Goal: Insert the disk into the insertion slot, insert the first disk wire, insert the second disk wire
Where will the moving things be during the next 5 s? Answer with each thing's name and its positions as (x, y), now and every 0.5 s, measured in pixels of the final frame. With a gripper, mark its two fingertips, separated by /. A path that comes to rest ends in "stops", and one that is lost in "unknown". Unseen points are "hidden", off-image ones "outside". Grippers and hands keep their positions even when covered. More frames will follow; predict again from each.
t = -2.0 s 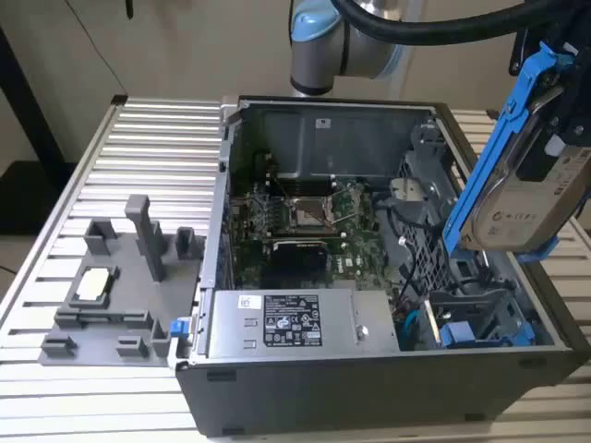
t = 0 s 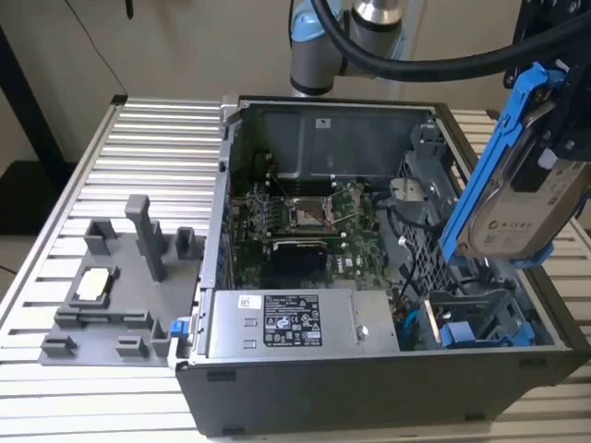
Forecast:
hard disk in blue caddy: (533, 175) (531, 182) (529, 188) (527, 194) (526, 200) (525, 209) (522, 216) (519, 224) (515, 232) (512, 239) (510, 244)
gripper: (487, 177)/(496, 194) (484, 183)/(493, 199) (482, 188)/(491, 204) (481, 193)/(490, 209) (480, 198)/(489, 214) (479, 203)/(488, 220) (478, 210)/(486, 226) (474, 215)/(483, 232) (470, 221)/(479, 238) (467, 225)/(475, 242) (464, 228)/(473, 245)

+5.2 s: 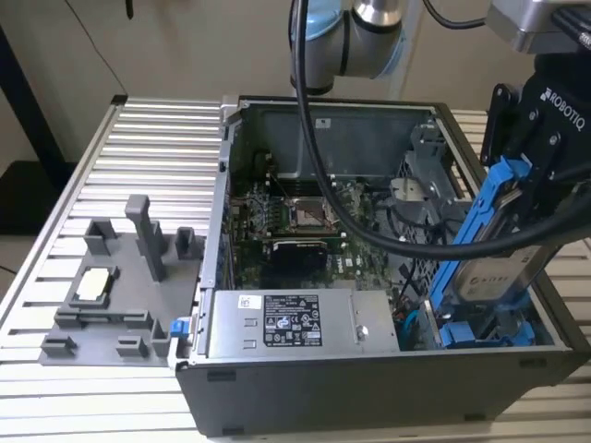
hard disk in blue caddy: (509, 246) (509, 248) (509, 250) (508, 253) (506, 257) (504, 262) (501, 267) (497, 273) (493, 279) (491, 284) (488, 290)
gripper: (464, 230)/(472, 246) (464, 232)/(472, 248) (466, 233)/(473, 250) (465, 236)/(473, 253) (463, 239)/(471, 256) (463, 242)/(471, 258) (461, 247)/(468, 263) (457, 252)/(464, 268) (454, 257)/(460, 273) stops

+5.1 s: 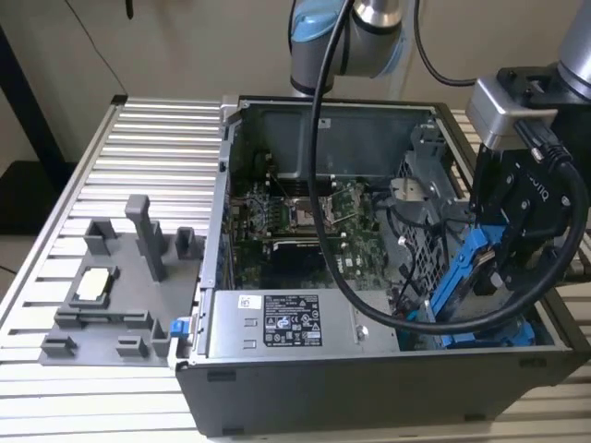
hard disk in blue caddy: (488, 291) (469, 315) (462, 325) stops
gripper: (451, 260)/(458, 277) (451, 254)/(461, 280) (459, 242)/(470, 269) (463, 237)/(475, 263) (469, 232)/(480, 258) (481, 229)/(493, 255) (483, 227)/(496, 254) (480, 227)/(493, 252) stops

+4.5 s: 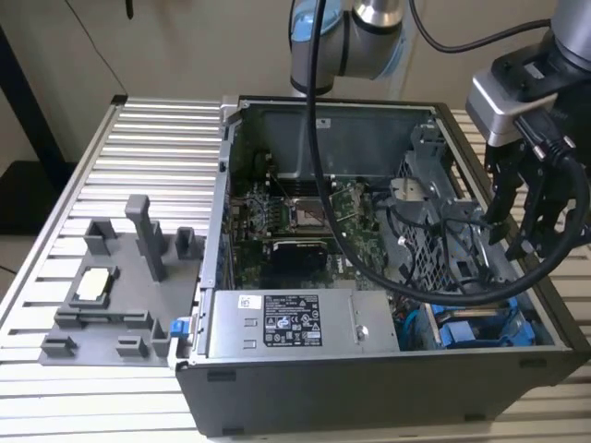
gripper: (479, 227)/(494, 252) (479, 228)/(492, 252) (480, 231)/(491, 250) (479, 231)/(490, 249) (478, 231)/(489, 250) (478, 232)/(488, 249) (481, 237)/(485, 244) (482, 239)/(485, 246) (482, 243)/(486, 249) (483, 245)/(487, 252) (484, 249)/(488, 255)

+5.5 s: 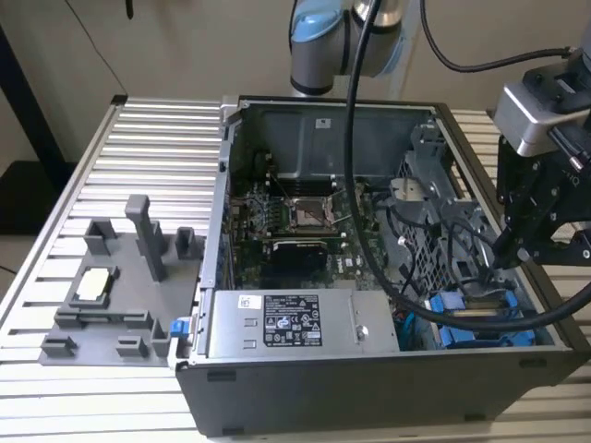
gripper: (484, 253)/(488, 259) (483, 257)/(487, 263) (483, 260)/(487, 266) (481, 264)/(484, 270) (479, 266)/(482, 272) (477, 268)/(480, 274) (475, 270)/(478, 277) (473, 273)/(476, 279) stops

